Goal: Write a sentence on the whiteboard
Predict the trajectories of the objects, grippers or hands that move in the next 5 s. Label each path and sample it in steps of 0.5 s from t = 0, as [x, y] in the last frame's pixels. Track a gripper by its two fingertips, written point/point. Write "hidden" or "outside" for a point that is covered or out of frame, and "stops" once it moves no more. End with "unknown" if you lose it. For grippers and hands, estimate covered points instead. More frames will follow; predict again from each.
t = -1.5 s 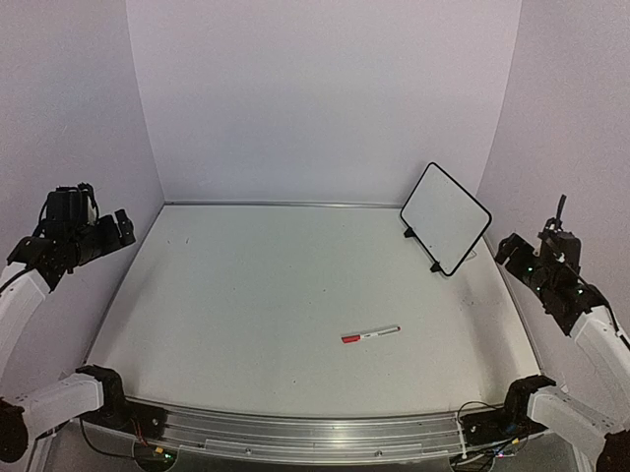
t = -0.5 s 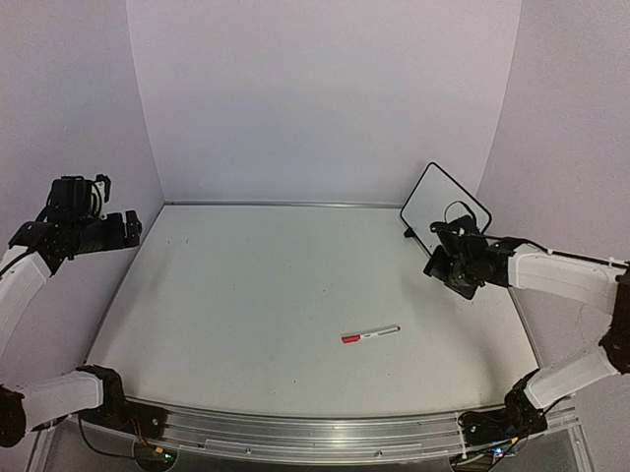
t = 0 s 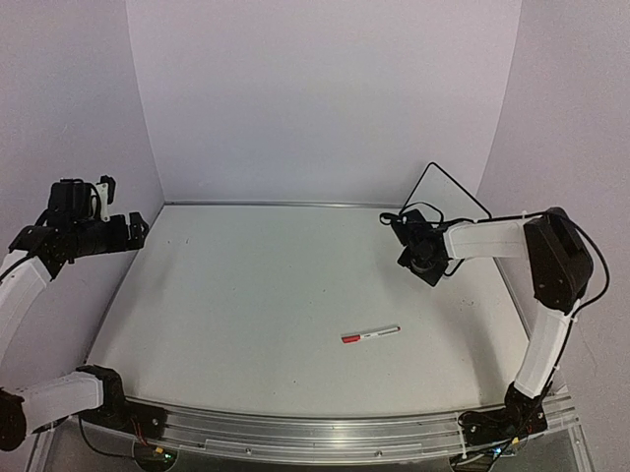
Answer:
black-framed whiteboard: [445, 219] [445, 219] [445, 218] [435, 219] [419, 221] [403, 223] [364, 233] [327, 252] [322, 258] stops
left gripper: [149, 229]/[144, 225] [152, 229]/[147, 225] [156, 229]/[150, 225] [157, 230]/[152, 226] [159, 231]/[154, 227] [160, 233]/[156, 228] [162, 234]/[158, 229] [162, 236]/[159, 230] stops
right gripper: [406, 262]/[420, 253] [414, 260]/[426, 251] [423, 258]/[433, 250] [422, 261]/[429, 253] [414, 266]/[419, 258] [407, 271]/[410, 262] [384, 281]/[386, 273] [361, 295]/[361, 287] [357, 301]/[357, 293] [360, 307]/[367, 298] [375, 318]/[385, 310]

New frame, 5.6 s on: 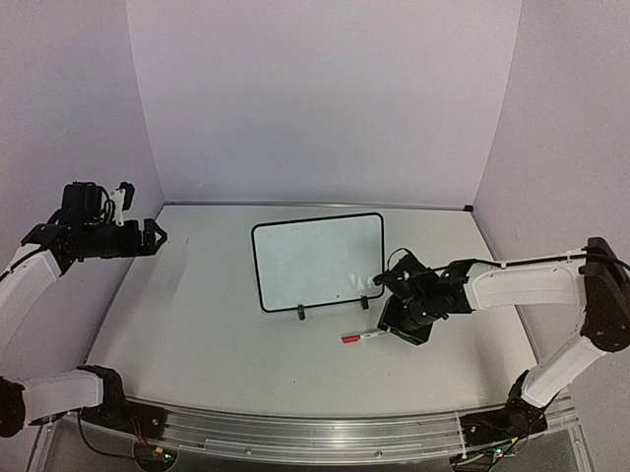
white marker: [373, 333] [373, 333] [373, 333] [374, 332] [376, 332] [386, 330] [390, 282] [366, 264] [362, 259] [359, 265] [354, 274]
red marker cap: [350, 338] [350, 338] [350, 338] [355, 341] [365, 347] [381, 347] [382, 302] [356, 285] [350, 281] [344, 286] [335, 294]
left gripper: [166, 238]/[164, 233] [166, 238]/[163, 232] [166, 238]/[163, 232] [166, 238]/[164, 232] [169, 239]/[167, 233] [215, 254]/[214, 248] [297, 283]/[297, 276] [351, 291]/[350, 284] [361, 288]/[359, 282] [353, 293]/[351, 287] [338, 301]/[336, 295]
right gripper: [379, 327]/[393, 322] [373, 330]/[384, 323] [376, 335]/[381, 327] [376, 331]/[380, 327] [378, 326]/[382, 326] [385, 322]/[390, 322] [392, 268]/[395, 265] [368, 250]/[373, 246] [365, 246]/[370, 243] [380, 238]/[385, 234] [403, 227]/[407, 221]

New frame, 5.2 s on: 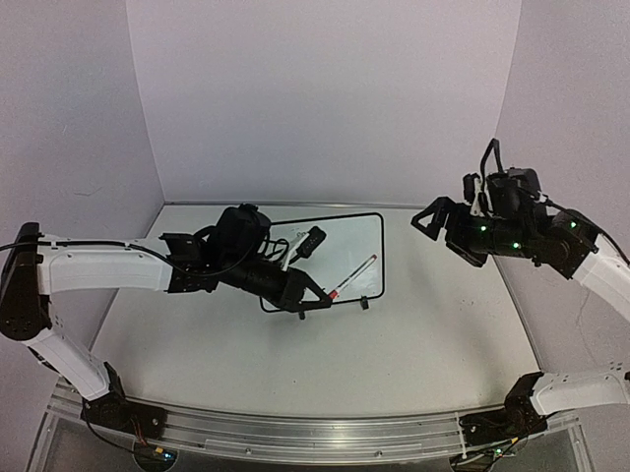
white marker: [352, 277] [349, 308] [348, 309] [347, 308] [358, 299] [377, 286] [402, 263] [411, 266] [411, 265] [413, 267] [415, 269]
red marker cap: [331, 297] [319, 323] [318, 325] [316, 325] [313, 321] [298, 317] [271, 326] [275, 341] hidden [271, 348] [271, 348]
left gripper: [332, 304]/[330, 299] [317, 330]/[318, 325] [316, 333]/[317, 327] [314, 332]/[315, 327] [310, 328]/[311, 323] [295, 324]/[296, 318] [272, 332]/[270, 327] [276, 346]/[273, 342] [284, 352]/[272, 344] [280, 338]/[269, 328] [264, 287]/[259, 279]
right gripper: [411, 222]/[415, 216] [363, 273]/[363, 267] [352, 301]/[351, 296] [346, 308]/[345, 303] [359, 298]/[358, 293] [381, 285]/[380, 280] [404, 264]/[404, 259] [413, 267]/[414, 262] [412, 266]/[413, 261] [413, 269]/[414, 264] [415, 271]/[416, 266]

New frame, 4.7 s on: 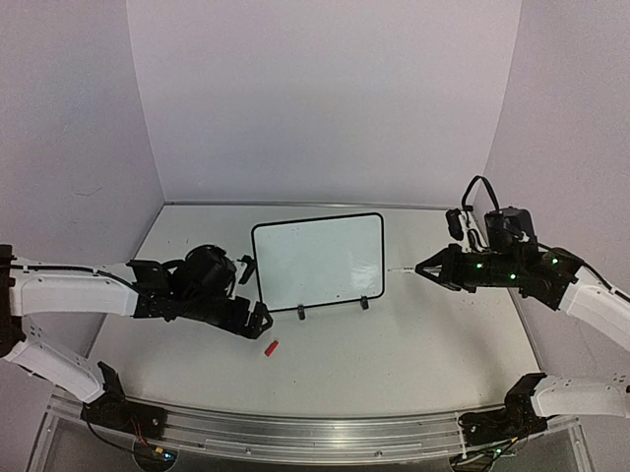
white marker: [414, 269] [416, 269] [418, 267] [420, 267] [421, 269] [422, 271] [423, 273] [424, 274] [420, 276] [398, 276] [335, 268]
left gripper: [273, 324]/[267, 315] [256, 256]/[253, 248] [273, 258]/[265, 244] [283, 260]/[273, 242] [289, 260]/[279, 243] [295, 260]/[284, 244] [298, 259]/[287, 244] [303, 255]/[292, 240] [300, 258]/[290, 242] [288, 254]/[280, 241] [268, 245]/[263, 237]
right gripper: [414, 271]/[415, 266] [416, 271]/[417, 266] [419, 269]/[420, 264] [420, 269]/[422, 264] [421, 271]/[423, 266] [422, 273]/[424, 268] [423, 275]/[424, 270] [423, 275]/[425, 271] [420, 278]/[421, 273] [398, 278]/[399, 273] [336, 270]/[337, 265]

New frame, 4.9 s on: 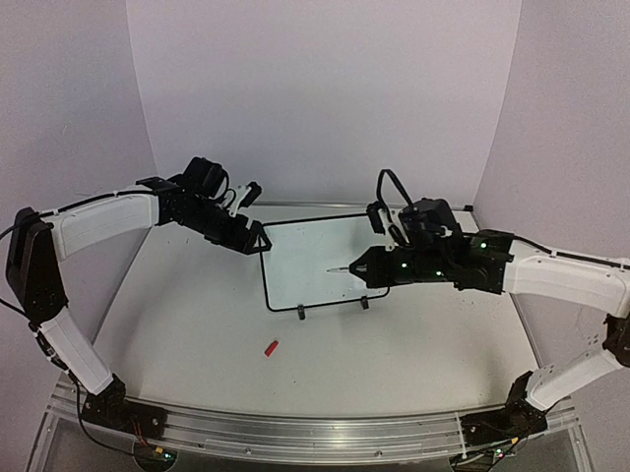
white marker: [348, 269] [290, 260] [286, 253] [281, 246] [281, 245] [281, 238] [282, 240] [285, 247] [287, 253] [288, 246] [288, 236]
left gripper: [271, 248]/[265, 238] [259, 237]/[257, 233] [260, 239]/[258, 235] [262, 242]/[260, 238] [263, 242]/[261, 238] [261, 242]/[259, 238] [262, 243]/[260, 239] [263, 244]/[262, 240] stops
right gripper: [348, 271]/[349, 266] [289, 262]/[290, 257] [284, 255]/[285, 250] [279, 249]/[280, 244] [278, 248]/[279, 243] [278, 241]/[279, 236] [279, 242]/[280, 237] [282, 249]/[283, 244] [285, 255]/[285, 250] [285, 249]/[286, 244] [285, 238]/[286, 234]

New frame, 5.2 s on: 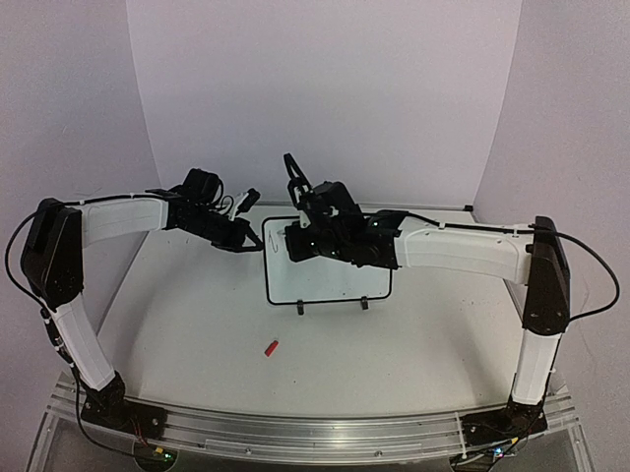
white marker: [288, 232] [288, 232] [289, 240] [289, 241] [289, 235] [286, 234] [288, 248] [306, 250] [318, 251] [307, 252] [294, 253]
left gripper: [264, 249]/[262, 245] [264, 249]/[262, 245] [264, 249]/[262, 245] [264, 249]/[262, 245] [264, 249]/[262, 245] [265, 249]/[263, 245] [269, 251]/[267, 246] [273, 256]/[272, 251] [279, 262]/[277, 257] [278, 271]/[277, 267] [277, 271]/[276, 267]
right gripper: [285, 235]/[285, 230] [285, 235]/[285, 230] [286, 242]/[287, 237] [285, 242]/[286, 238] [285, 237]/[286, 232] [283, 236]/[284, 231] [286, 250]/[287, 245] [304, 253]/[305, 248] [317, 254]/[318, 249] [305, 255]/[306, 250] [292, 256]/[293, 251]

